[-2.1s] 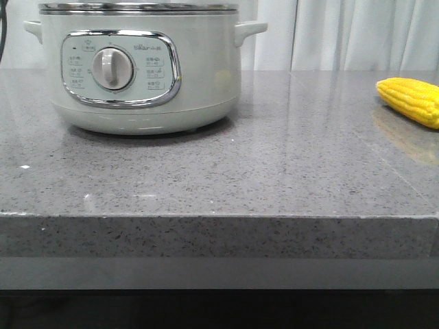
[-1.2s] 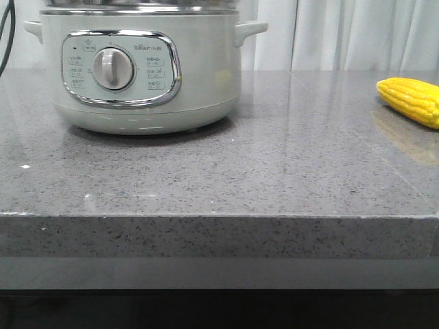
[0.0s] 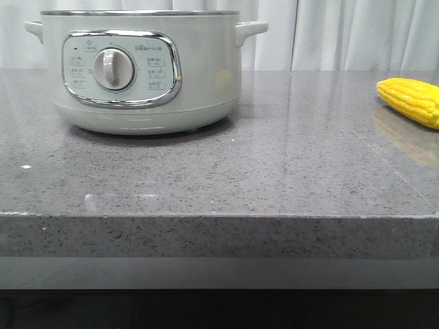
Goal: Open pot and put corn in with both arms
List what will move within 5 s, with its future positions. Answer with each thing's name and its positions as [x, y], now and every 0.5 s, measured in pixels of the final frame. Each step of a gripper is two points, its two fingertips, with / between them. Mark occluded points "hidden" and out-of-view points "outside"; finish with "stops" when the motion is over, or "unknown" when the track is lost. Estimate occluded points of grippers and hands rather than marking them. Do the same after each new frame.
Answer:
yellow corn cob: [414, 102] [414, 102] [414, 102] [414, 102] [414, 102] [415, 87] [408, 33] hidden hidden [167, 5] hidden
robot's right gripper: outside outside outside [433, 64]/outside [404, 101]/outside [407, 106]/outside [407, 40]/outside outside outside outside [164, 24]/[189, 19]

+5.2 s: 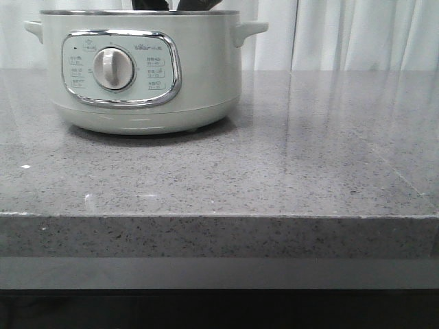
robot's right gripper: [161, 23]/[192, 18] outside outside outside outside stops

